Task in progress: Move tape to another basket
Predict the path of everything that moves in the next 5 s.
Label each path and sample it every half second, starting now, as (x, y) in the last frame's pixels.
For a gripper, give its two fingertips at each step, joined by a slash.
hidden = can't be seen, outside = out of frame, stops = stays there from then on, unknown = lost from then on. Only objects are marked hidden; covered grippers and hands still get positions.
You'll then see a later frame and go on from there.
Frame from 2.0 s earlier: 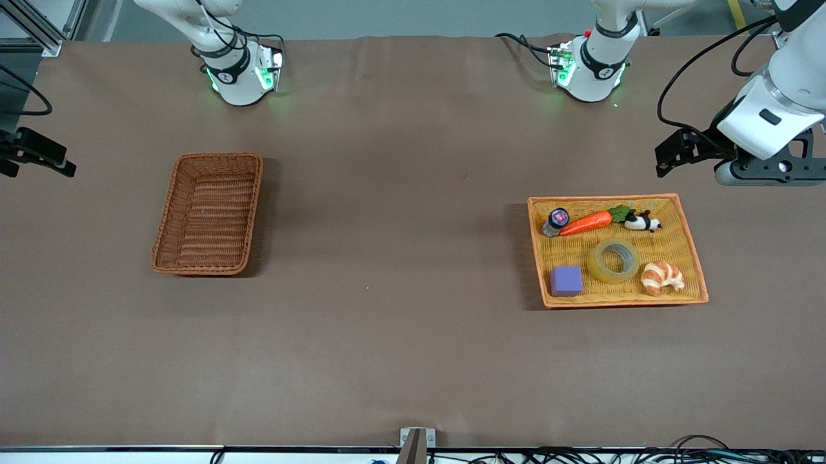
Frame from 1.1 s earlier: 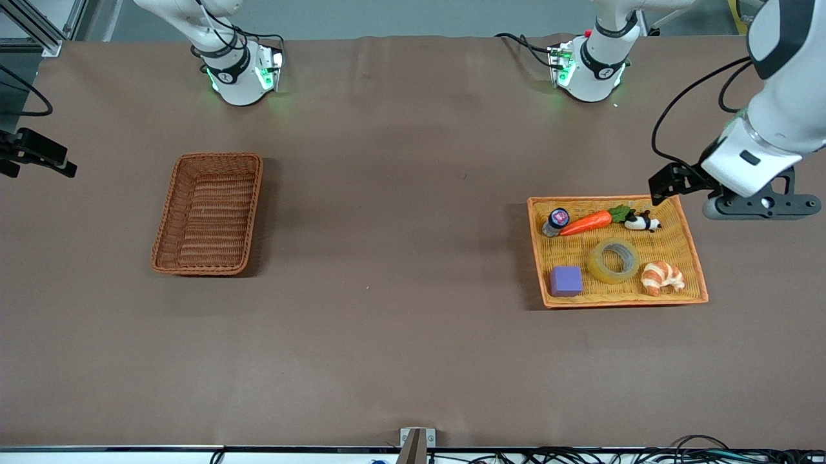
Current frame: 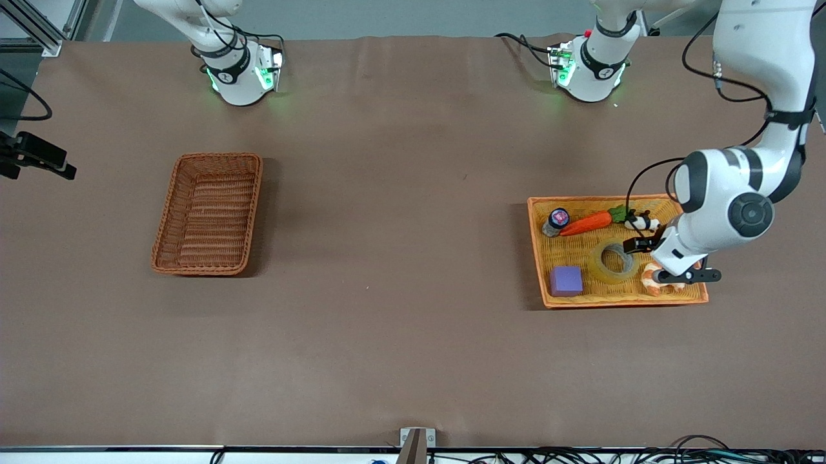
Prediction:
yellow tape roll: (613, 262) (613, 262) (614, 265) (585, 263) (496, 251) (399, 224) (370, 222) (359, 232) (363, 240) stops
robot's left gripper: (629, 251)/(663, 249) (622, 255)/(646, 254) (631, 263)/(639, 263) (617, 265)/(626, 266) (516, 253)/(525, 254) (417, 224)/(426, 224) (383, 218)/(391, 219) (373, 228)/(381, 229) (369, 238)/(385, 239) (390, 235)/(430, 234) (462, 252)/(508, 250)
robot's right gripper: (19, 174)/(72, 174) (16, 173)/(68, 174) (15, 173)/(67, 175) (15, 173)/(67, 175) (14, 176)/(65, 178) (13, 178)/(63, 181) (13, 178)/(63, 181) (13, 180)/(64, 182) (18, 185)/(69, 187) (77, 194)/(126, 191) (240, 217)/(282, 213)

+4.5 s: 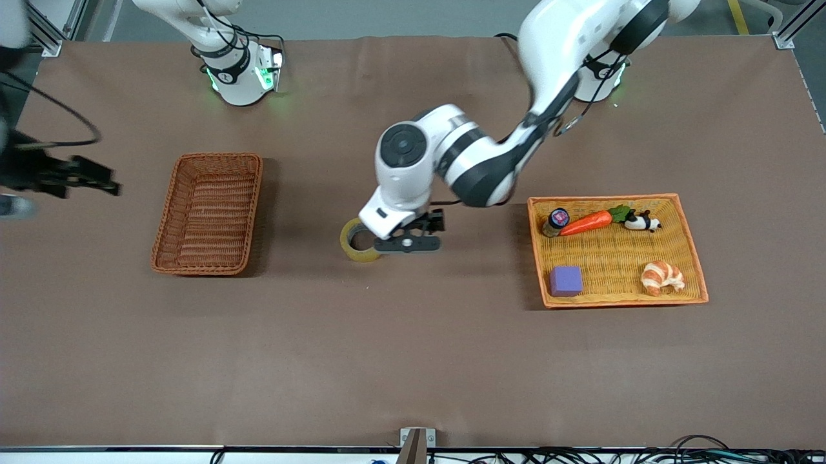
yellow tape roll: (363, 240) (363, 240) (363, 240) (363, 240) (363, 239) (338, 236) (237, 224) (203, 213) (213, 210) stops
robot's left gripper: (389, 235)/(428, 234) (460, 252)/(506, 250) (547, 244)/(597, 244) (626, 224)/(678, 226) (682, 196)/(735, 200) (684, 172)/(740, 177) (673, 176)/(727, 180) (673, 178)/(727, 182) stops
robot's right gripper: (73, 193)/(121, 191) (236, 216)/(278, 213) (318, 233)/(353, 227) (333, 240)/(366, 232) (343, 241)/(357, 238) (314, 240)/(322, 239) (188, 224)/(197, 224) (180, 215)/(187, 215) (189, 213)/(203, 213) (117, 217)/(156, 219) (31, 195)/(84, 199)

